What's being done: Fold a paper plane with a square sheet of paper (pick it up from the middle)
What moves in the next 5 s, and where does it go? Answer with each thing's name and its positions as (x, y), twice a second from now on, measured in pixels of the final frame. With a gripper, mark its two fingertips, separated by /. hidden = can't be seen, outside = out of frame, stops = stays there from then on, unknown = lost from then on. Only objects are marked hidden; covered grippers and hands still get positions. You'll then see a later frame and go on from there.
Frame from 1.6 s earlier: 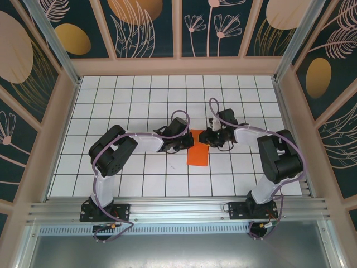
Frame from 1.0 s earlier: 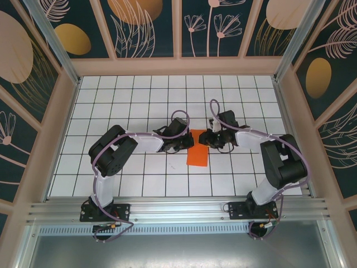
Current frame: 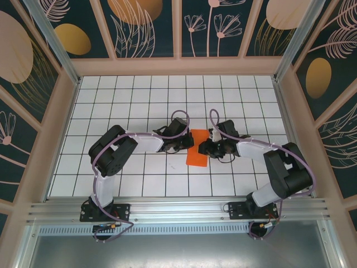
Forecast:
robot's left gripper: (192, 144)/(192, 143) (192, 144)/(192, 144) (192, 144)/(192, 144) (192, 144)/(192, 144) (192, 144)/(193, 144) (186, 141)/(191, 139) (183, 145)/(189, 143) (183, 146)/(190, 144) (187, 146)/(191, 145) (190, 146)/(193, 144) (190, 145)/(195, 143)
robot's right gripper: (198, 151)/(202, 152) (199, 157)/(202, 158) (198, 162)/(201, 163) (199, 161)/(202, 162) (200, 159)/(204, 160) (203, 144)/(208, 146) (203, 147)/(208, 149) stops

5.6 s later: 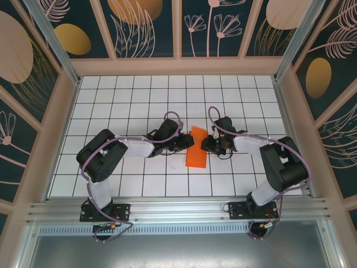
orange folded paper: (197, 147) (197, 147) (194, 147) (191, 147) (189, 147) stops
robot's left gripper: (190, 144)/(194, 142) (192, 144)/(192, 144) (185, 143)/(185, 142) (185, 143)/(185, 143) (184, 144)/(185, 144) (180, 145)/(185, 142) (173, 142)/(178, 139) (177, 145)/(178, 145) (180, 149)/(181, 149) (179, 155)/(179, 154) (180, 155)/(181, 155)
robot's right gripper: (203, 148)/(208, 149) (200, 142)/(209, 144) (190, 155)/(198, 151) (182, 163)/(190, 156) (183, 158)/(187, 154) (184, 155)/(184, 155) (186, 153)/(186, 153) (191, 154)/(191, 154) (191, 154)/(191, 154) (190, 151)/(190, 151) (186, 150)/(187, 150)

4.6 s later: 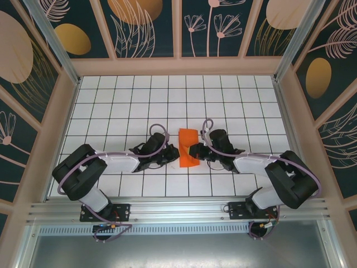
robot's left gripper: (178, 155)/(179, 154) (182, 155)/(183, 154) (184, 154)/(185, 153) (184, 154)/(185, 153) (184, 154)/(185, 154) (185, 154)/(187, 153) (186, 153)/(188, 152) (186, 153)/(188, 152) (183, 151)/(185, 150) (177, 151)/(178, 151) (178, 157)/(178, 157)
robot's right gripper: (188, 151)/(188, 151) (186, 151)/(188, 151) (186, 153)/(191, 152) (184, 156)/(190, 154) (184, 158)/(191, 154) (183, 162)/(190, 158) (187, 161)/(194, 157) (190, 159)/(193, 158) (190, 157)/(190, 157) (183, 155)/(183, 155) (185, 157)/(185, 157)

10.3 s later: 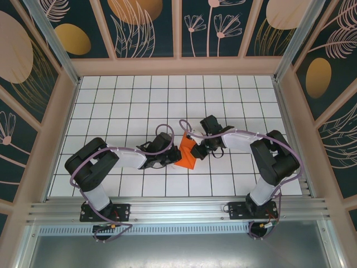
robot's left gripper: (180, 157)/(180, 156) (180, 157)/(180, 156) (180, 157)/(180, 156) (179, 154)/(181, 153) (185, 147)/(186, 146) (185, 149)/(186, 148) stops
robot's right gripper: (192, 154)/(192, 153) (192, 154)/(193, 153) (192, 154)/(193, 154) (192, 154)/(192, 154) (192, 154)/(192, 154) (192, 154)/(192, 154) (192, 154)/(192, 153) (190, 150)/(193, 147) (190, 155)/(190, 155) (187, 162)/(187, 162) (189, 163)/(190, 163)

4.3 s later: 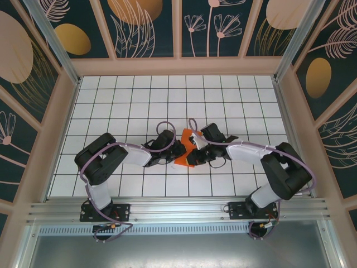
robot's right gripper: (187, 162)/(187, 162) (188, 162)/(189, 162) (190, 163)/(191, 163) (189, 164)/(190, 164) (191, 165)/(192, 165) (188, 166)/(190, 166) (193, 166)/(194, 166) (189, 161)/(191, 161) (193, 162)/(194, 163) stops

